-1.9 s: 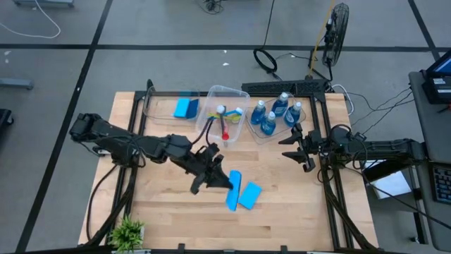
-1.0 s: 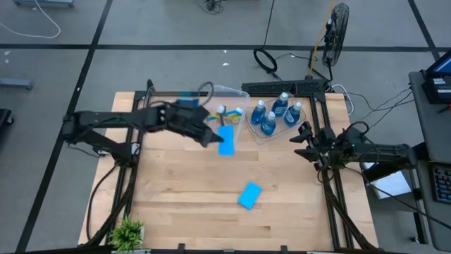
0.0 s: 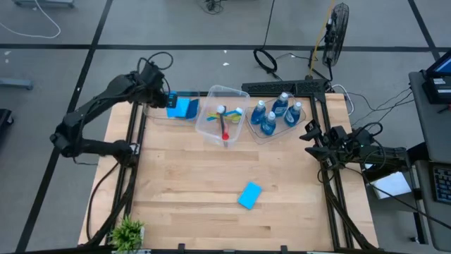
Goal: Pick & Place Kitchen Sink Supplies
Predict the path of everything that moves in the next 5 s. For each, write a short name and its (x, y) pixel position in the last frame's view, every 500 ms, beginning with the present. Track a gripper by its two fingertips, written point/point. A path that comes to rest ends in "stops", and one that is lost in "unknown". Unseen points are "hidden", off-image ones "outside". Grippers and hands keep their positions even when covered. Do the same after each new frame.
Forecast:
robot's left gripper: (168, 105)/(168, 105) (165, 100)/(165, 100) (166, 102)/(167, 102) (165, 102)/(165, 103) (162, 102)/(166, 104) (161, 100)/(168, 101) (167, 99)/(173, 100) (184, 104)/(188, 107) (193, 114)/(194, 120) (191, 120)/(193, 127) (188, 129)/(189, 135)
robot's right gripper: (305, 148)/(300, 138) (305, 148)/(300, 138) (305, 147)/(300, 138) (305, 147)/(300, 138) (305, 147)/(300, 138) (306, 147)/(301, 137) (306, 147)/(301, 137) (313, 145)/(308, 135) (303, 146)/(298, 137) (291, 150)/(286, 140) (279, 167)/(274, 157)

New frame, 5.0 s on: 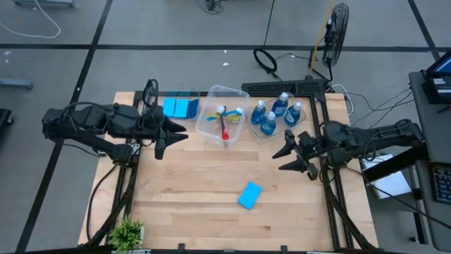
blue sponge: (249, 195) (249, 195) (249, 195) (249, 195) (249, 195) (249, 195) (249, 195) (249, 196) (249, 196) (247, 195) (240, 197)
robot's left gripper: (188, 129)/(189, 135) (181, 135)/(182, 143) (172, 142)/(173, 150) (168, 144)/(168, 152) (165, 144)/(164, 152) stops
robot's right gripper: (279, 167)/(274, 157) (268, 178)/(264, 168) (258, 185)/(258, 176) (254, 191)/(257, 184) (253, 196)/(258, 190) (256, 191)/(264, 189) (253, 191)/(261, 191) (250, 197)/(258, 197) (249, 199)/(257, 199) (253, 197)/(254, 197) (246, 198)/(246, 198)

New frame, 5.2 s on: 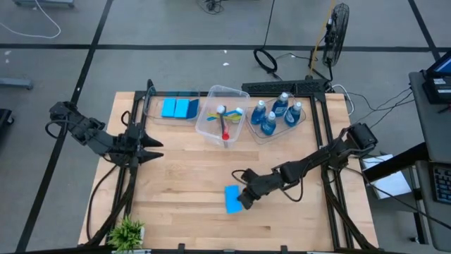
blue sponge: (233, 199) (224, 184) (214, 168) (209, 154) (209, 149) (208, 148) (206, 147) (191, 129) (184, 115) (180, 103) (176, 99)
robot's left gripper: (165, 146)/(165, 155) (173, 156)/(173, 164) (185, 161)/(184, 169) (199, 154)/(201, 165) (205, 145)/(209, 155) (208, 144)/(211, 150) (207, 144)/(207, 145) (191, 128)/(191, 129) (186, 114)/(186, 114) (178, 101)/(178, 101) (176, 98)/(176, 98)
robot's right gripper: (239, 199)/(239, 199) (221, 191)/(221, 191) (215, 168)/(215, 168) (211, 148)/(211, 148) (212, 146)/(212, 146) (212, 146)/(212, 146) (211, 151)/(212, 149) (224, 166)/(223, 159) (243, 155)/(242, 148) (267, 144)/(267, 137) (278, 148)/(278, 142)

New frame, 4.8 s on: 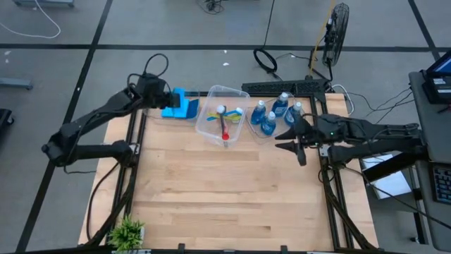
blue sponge: (178, 100) (172, 98) (168, 97) (168, 98) (170, 102) (170, 105) stops
robot's left gripper: (178, 100)/(178, 100) (171, 95)/(171, 95) (169, 96)/(169, 96) (168, 97)/(168, 97) (165, 98)/(165, 98) (175, 99)/(175, 99) (176, 101)/(177, 100) (175, 102)/(179, 101) (172, 93)/(179, 91) (174, 99)/(175, 100) (160, 117)/(156, 125)
robot's right gripper: (275, 145)/(275, 139) (282, 149)/(281, 144) (285, 150)/(284, 144) (287, 151)/(286, 146) (286, 152)/(284, 147) (286, 151)/(284, 147) (286, 151)/(284, 147) (286, 151)/(284, 147) (286, 151)/(284, 147) (286, 151)/(284, 147) (288, 157)/(285, 152)

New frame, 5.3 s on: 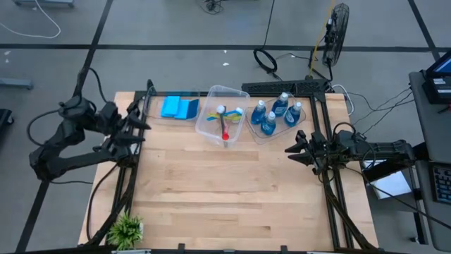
robot's left gripper: (153, 128)/(147, 139) (150, 130)/(145, 141) (168, 137)/(164, 148) (167, 143)/(163, 153) (169, 144)/(167, 153) (177, 147)/(175, 156) stops

